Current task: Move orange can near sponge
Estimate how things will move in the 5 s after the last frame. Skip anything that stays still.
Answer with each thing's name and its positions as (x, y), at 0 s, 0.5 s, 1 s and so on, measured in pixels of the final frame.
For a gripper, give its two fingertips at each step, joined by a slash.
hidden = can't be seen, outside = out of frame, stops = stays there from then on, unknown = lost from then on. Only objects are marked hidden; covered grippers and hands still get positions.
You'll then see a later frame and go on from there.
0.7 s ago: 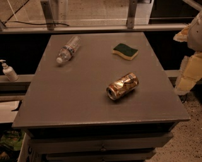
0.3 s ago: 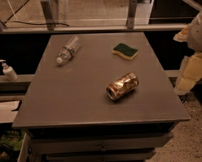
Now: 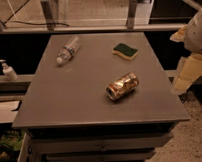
orange can: (122, 86) (122, 86) (122, 86) (122, 86) (122, 86) (122, 86) (122, 86) (122, 87) (123, 86) (127, 81) (132, 76)
robot gripper: (176, 92)/(171, 38) (163, 93)/(156, 41) (152, 95)/(144, 46) (143, 98)/(134, 52) (135, 103)/(124, 57) (130, 105)/(120, 61) (128, 104)/(119, 64) (125, 100)/(119, 71) (124, 95)/(120, 74) (128, 90)/(124, 71) (133, 85)/(130, 66)

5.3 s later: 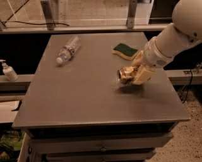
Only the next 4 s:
orange can: (134, 74) (140, 67) (144, 59) (143, 56) (140, 55) (140, 54) (139, 53) stops
green and yellow sponge: (125, 52) (125, 52) (125, 52) (124, 50) (122, 49) (122, 48) (121, 47) stops
robot gripper: (135, 83)/(132, 65) (140, 75)/(138, 59) (144, 67)/(142, 53) (142, 63)/(140, 50) (140, 62)/(139, 49) (139, 61)/(138, 48) (138, 60)/(138, 47) (139, 61)/(139, 43) (140, 67)/(143, 34)

